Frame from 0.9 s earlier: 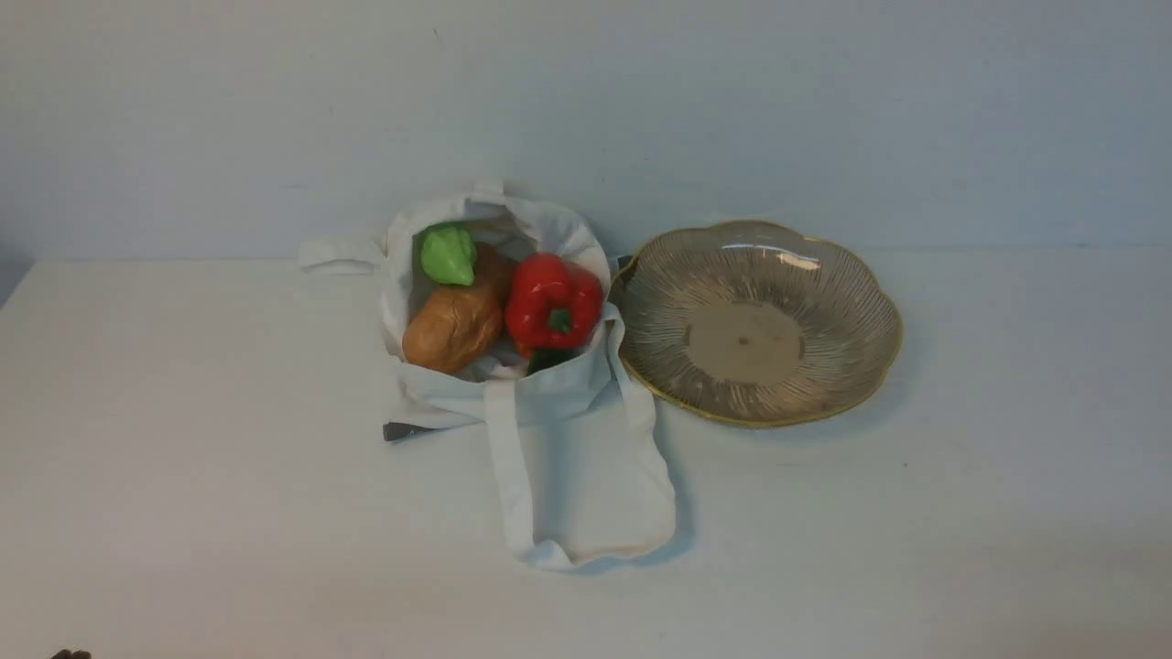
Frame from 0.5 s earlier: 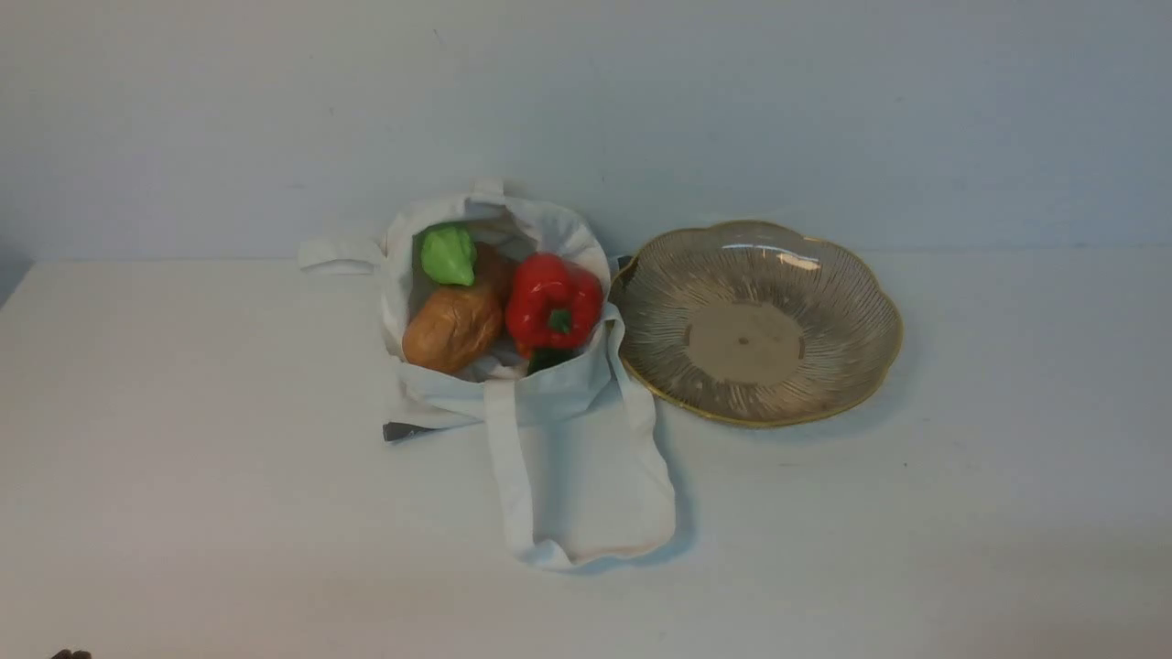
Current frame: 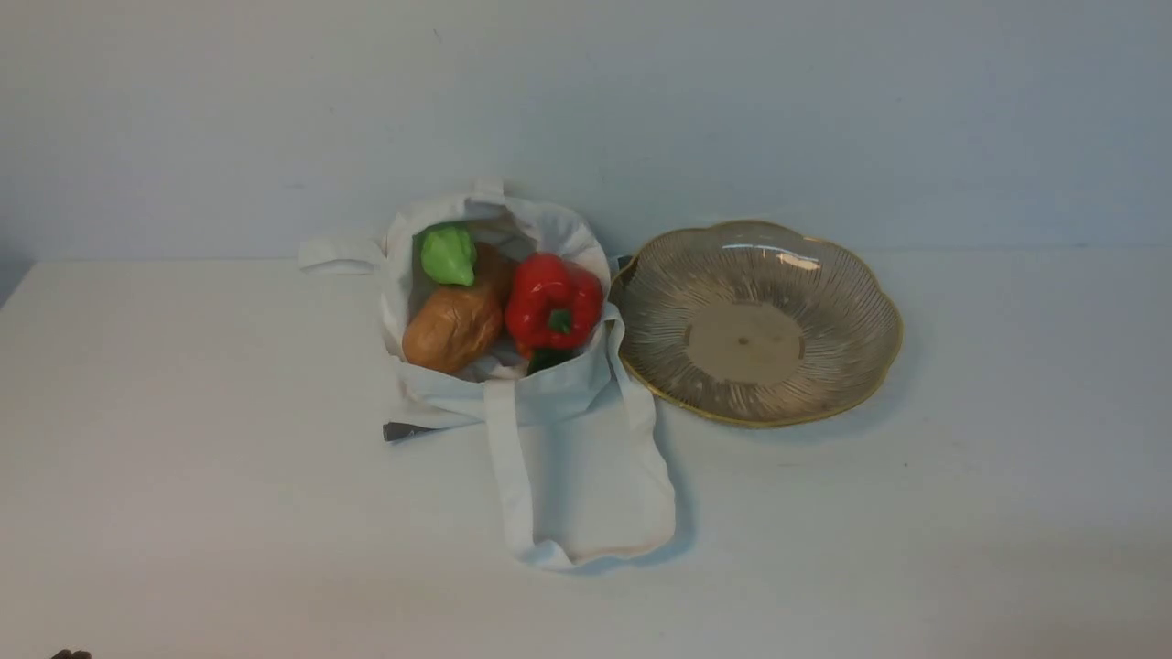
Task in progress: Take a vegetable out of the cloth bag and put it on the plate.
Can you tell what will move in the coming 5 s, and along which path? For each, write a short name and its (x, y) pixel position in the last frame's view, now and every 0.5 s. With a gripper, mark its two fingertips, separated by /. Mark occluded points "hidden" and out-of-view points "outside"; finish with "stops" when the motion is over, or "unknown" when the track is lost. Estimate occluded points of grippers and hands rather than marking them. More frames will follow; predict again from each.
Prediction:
red bell pepper: (553, 304) (553, 304) (553, 304) (553, 304) (553, 304) (553, 304) (552, 307) (552, 310) (573, 305) (681, 275) (770, 288)
robot's left gripper: outside outside outside outside outside (227, 553)/(228, 553) (456, 370)/(507, 374) (534, 262)/(601, 266) (519, 295)/(580, 301) (578, 235)/(640, 232) (761, 296)/(821, 300)

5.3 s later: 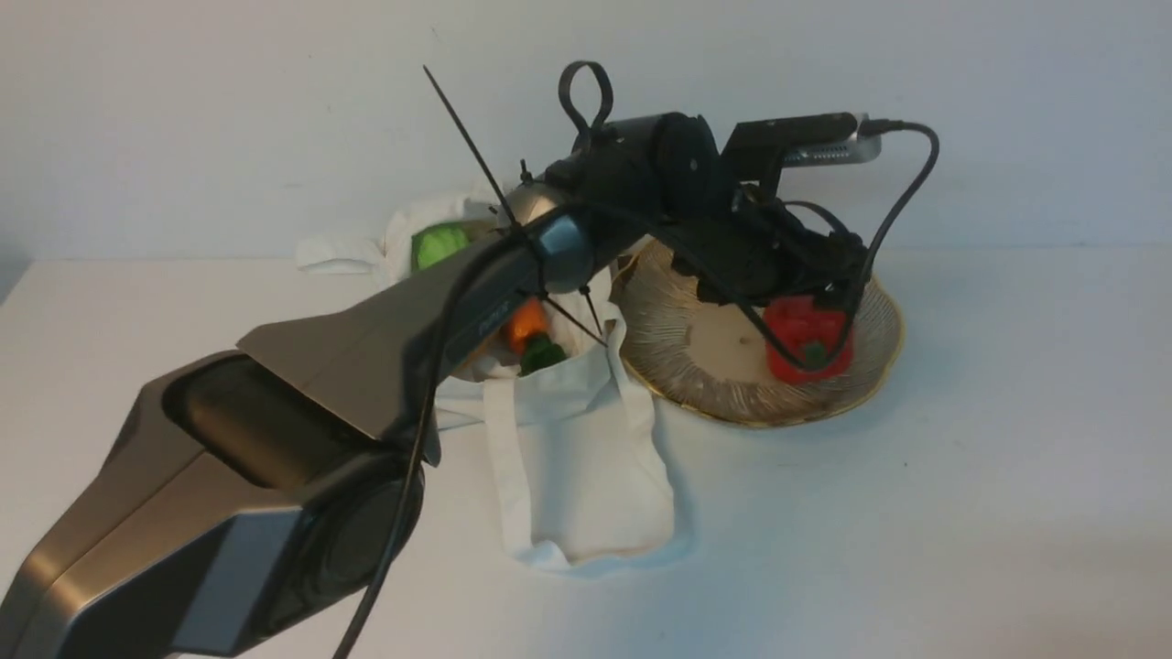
robot's left gripper: (779, 297)/(856, 301) (738, 160)/(769, 169) outside (204, 549)/(205, 549) (207, 606)/(207, 606) (213, 619)/(214, 620) (18, 656)/(19, 656) outside stops

